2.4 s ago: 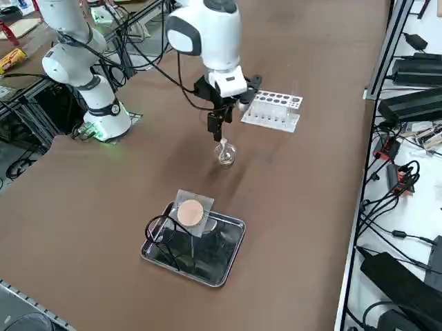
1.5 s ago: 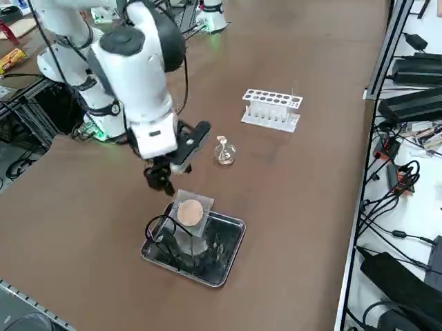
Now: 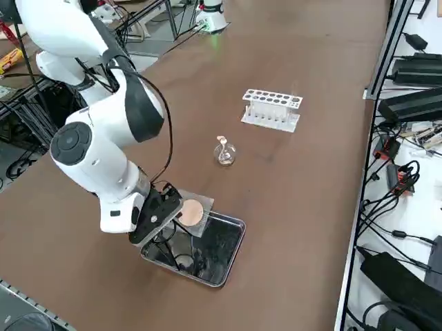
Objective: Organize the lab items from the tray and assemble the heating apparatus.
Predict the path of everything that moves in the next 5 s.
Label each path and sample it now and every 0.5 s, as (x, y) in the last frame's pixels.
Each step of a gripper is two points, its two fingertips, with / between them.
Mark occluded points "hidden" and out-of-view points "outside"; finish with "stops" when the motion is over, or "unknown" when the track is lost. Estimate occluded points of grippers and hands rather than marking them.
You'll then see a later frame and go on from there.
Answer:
black metal tripod stand: (168, 240) (168, 240) (168, 240) (167, 239) (166, 239) (166, 231) (165, 223) (175, 200) (198, 163) (220, 125) (223, 122)
gripper: (160, 232)/(179, 215) (162, 232)/(180, 216) (165, 230)/(180, 218) (167, 229)/(178, 219) (171, 226)/(176, 222) (173, 224)/(175, 223) (173, 217)/(174, 215) (184, 179)/(186, 177) (226, 119)/(227, 117) (235, 100)/(237, 98) (233, 104)/(234, 103)

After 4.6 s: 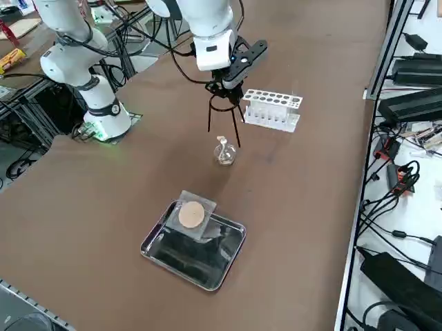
black metal tripod stand: (225, 116) (222, 124) (219, 132) (219, 136) (220, 140) (220, 143) stops
gripper: (236, 100)/(237, 99) (231, 106)/(232, 105) (226, 119)/(228, 118) (227, 126)/(229, 125) (228, 131)/(229, 130) (228, 130)/(230, 129) (230, 130)/(231, 129) (230, 131)/(232, 130) (230, 132)/(231, 131) (229, 134)/(231, 132) (223, 138)/(237, 124)

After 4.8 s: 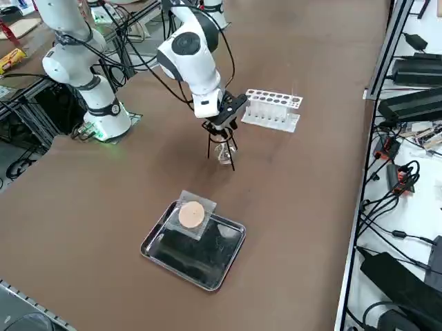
gripper: (225, 137)/(234, 129) (223, 137)/(241, 120) (227, 126)/(245, 108) (211, 132)/(231, 114) (186, 164)/(206, 147) (187, 194)/(204, 179) (194, 202)/(207, 190) (198, 201)/(211, 191) (198, 202)/(209, 192) (195, 206)/(206, 196) (193, 208)/(203, 199)

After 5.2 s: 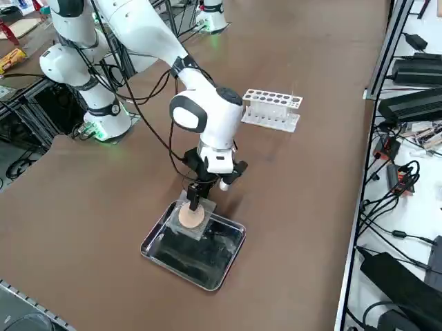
wire gauze square with beige centre: (191, 214) (191, 214) (192, 215) (193, 216) (194, 216) (194, 216) (194, 213) (193, 206) (195, 194) (205, 169) (221, 140)
gripper: (193, 208)/(203, 199) (193, 208)/(202, 201) (195, 208)/(201, 202) (196, 207)/(202, 203) (199, 206)/(203, 203) (198, 205)/(202, 202) (197, 203)/(200, 201) (195, 198)/(196, 197) (193, 187)/(193, 187) (206, 156)/(206, 156) (233, 117)/(233, 117)

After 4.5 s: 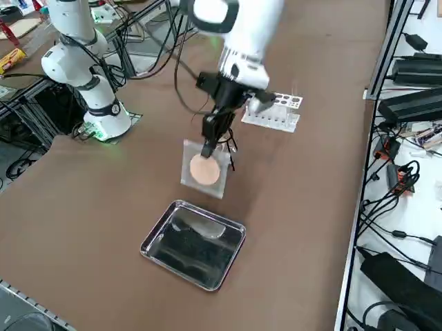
wire gauze square with beige centre: (205, 169) (221, 140) (236, 111) (235, 103) (229, 106) (224, 117) (222, 121) (222, 124) (222, 127) stops
gripper: (206, 156)/(206, 156) (233, 117)/(233, 117) (244, 93)/(244, 93) (241, 86)/(241, 86) (233, 93)/(233, 93) (227, 105)/(227, 105) (225, 114)/(225, 114) (225, 115)/(226, 115) (225, 115)/(225, 116) (224, 118)/(224, 119) (224, 119)/(224, 120)

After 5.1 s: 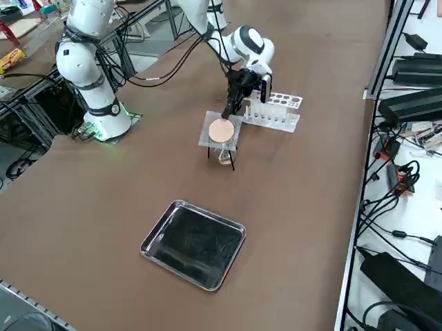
gripper: (224, 119)/(224, 120) (224, 118)/(224, 120) (224, 118)/(224, 120) (224, 117)/(224, 120) (224, 110)/(226, 123) (224, 107)/(227, 123) (224, 107)/(227, 123) (225, 106)/(229, 120) (227, 104)/(231, 118) (233, 86)/(239, 99) (233, 65)/(240, 76)

